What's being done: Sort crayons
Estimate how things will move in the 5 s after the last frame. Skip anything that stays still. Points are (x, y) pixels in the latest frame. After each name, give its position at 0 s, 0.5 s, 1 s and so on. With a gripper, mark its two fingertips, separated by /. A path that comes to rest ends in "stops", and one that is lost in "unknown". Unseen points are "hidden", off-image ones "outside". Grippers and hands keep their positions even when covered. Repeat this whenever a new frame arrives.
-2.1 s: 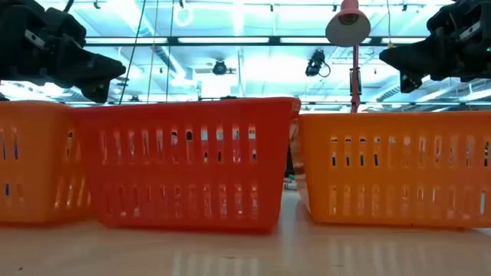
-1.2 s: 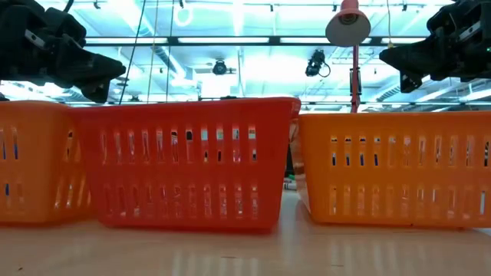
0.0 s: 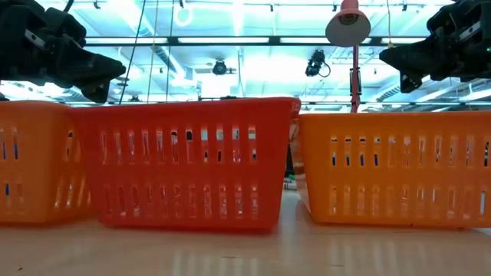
robot's left gripper: (124, 70)/(120, 67) (124, 70)/(120, 67) (124, 70)/(120, 67) (124, 70)/(120, 67) (125, 42)/(120, 38) (124, 36)/(120, 31) (131, 41)/(128, 36) (145, 69)/(144, 65) (152, 84)/(151, 80) (161, 81)/(161, 73) (170, 88)/(171, 82)
robot's right gripper: (381, 56)/(380, 57) (381, 56)/(380, 57) (381, 56)/(380, 57) (381, 56)/(380, 57) (381, 45)/(380, 46) (389, 11)/(387, 12) (384, 18)/(383, 20) (350, 39)/(350, 40) (305, 53)/(305, 54) (267, 75)/(269, 79) (274, 111)/(279, 112)

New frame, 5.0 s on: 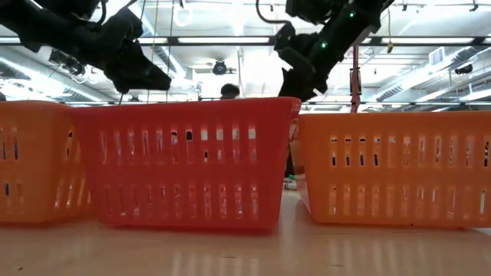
red plastic basket: (185, 163) (185, 163) (185, 163) (189, 165) (195, 166) stops
orange plastic basket: (400, 169) (400, 169) (400, 169) (401, 167) (403, 165) (403, 167) (411, 168) (416, 169) stops
robot's left gripper: (170, 88)/(171, 82) (171, 95)/(172, 90) stops
robot's right gripper: (274, 111)/(279, 112) (275, 144)/(279, 144) (248, 166)/(249, 164) (245, 183)/(244, 177) (245, 171)/(245, 167) (312, 161)/(309, 160) (362, 155)/(354, 158) (333, 160)/(325, 158) (339, 182)/(327, 179) (335, 183)/(321, 181) (336, 188)/(321, 186)

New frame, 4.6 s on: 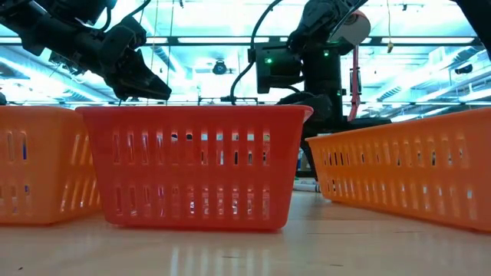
red crayon: hidden hidden hidden (323, 185) (321, 176) (326, 148) (363, 120) (416, 98) (428, 199) stops
robot's left gripper: (170, 97)/(171, 91) (169, 98)/(170, 93) (169, 98)/(170, 93) (169, 98)/(170, 93) (169, 98)/(170, 93) (176, 84)/(177, 79) (178, 79)/(179, 75) (178, 81)/(178, 75) (179, 76)/(180, 70) (178, 80)/(178, 74) (172, 82)/(170, 75)
robot's right gripper: (334, 183)/(321, 181) (339, 190)/(324, 189) (338, 192)/(331, 191) (337, 192)/(336, 192) (329, 177)/(327, 177) (324, 149)/(323, 149) (349, 118)/(349, 119) (421, 97)/(422, 99) (424, 94)/(429, 104) (345, 118)/(351, 123) (309, 126)/(314, 130)

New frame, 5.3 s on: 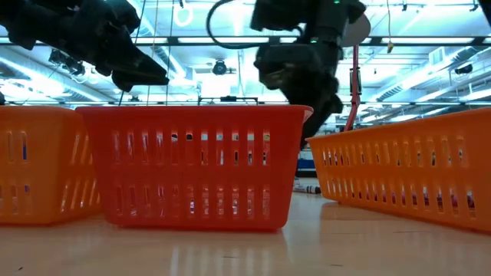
red crayon: hidden hidden hidden hidden (305, 183) (304, 172) (313, 141) (349, 163) (385, 185) (407, 199) (407, 199)
robot's left gripper: (168, 81)/(165, 73) (164, 88)/(161, 80) stops
robot's right gripper: (294, 146)/(299, 148) (298, 174)/(304, 173) (294, 186)/(300, 185) (299, 189)/(305, 188) (306, 189)/(306, 189) (304, 174)/(305, 174) (298, 120)/(298, 120) (345, 90)/(347, 93) (395, 141)/(398, 145) (313, 120)/(316, 124) (263, 143)/(265, 144)

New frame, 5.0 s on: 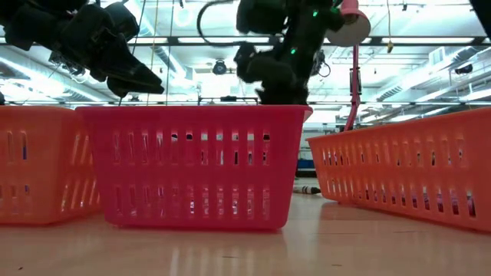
red crayon: hidden hidden hidden (306, 185) (307, 185) (309, 182) (320, 157) (374, 130) (419, 199) stops
robot's left gripper: (163, 90)/(160, 83) (164, 91)/(161, 83) (165, 92)/(162, 85) (159, 101)/(156, 96) stops
robot's right gripper: (263, 143)/(265, 144) (275, 175)/(283, 174) (279, 175)/(288, 171) (290, 189)/(298, 184) (293, 191)/(294, 190) (301, 181)/(302, 180) (297, 142)/(297, 142) (353, 108)/(353, 109) (394, 105)/(394, 110) (298, 130)/(302, 132) (282, 172)/(287, 173)

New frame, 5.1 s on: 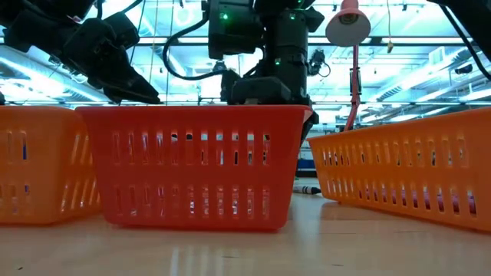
brown crayon: (299, 189) (299, 189) (299, 189) (299, 188) (299, 188) hidden hidden (201, 113) (219, 152) (244, 205) (246, 205)
robot's left gripper: (159, 101)/(157, 94) (159, 100)/(157, 94) (159, 101)/(156, 95) (158, 103)/(155, 97) (158, 103)/(155, 97) (158, 103)/(155, 97) (158, 103)/(155, 97) (159, 101)/(157, 95) (159, 101)/(156, 95) (136, 115)/(136, 110) (108, 139)/(114, 137)
robot's right gripper: (280, 172)/(284, 172) (271, 172)/(278, 170) (282, 183)/(289, 181) (295, 196)/(301, 193) (300, 194)/(301, 194) (288, 164)/(289, 164) (218, 81)/(219, 83) (202, 87)/(198, 85) (214, 127)/(203, 118) (240, 77)/(224, 65) (254, 65)/(254, 62)

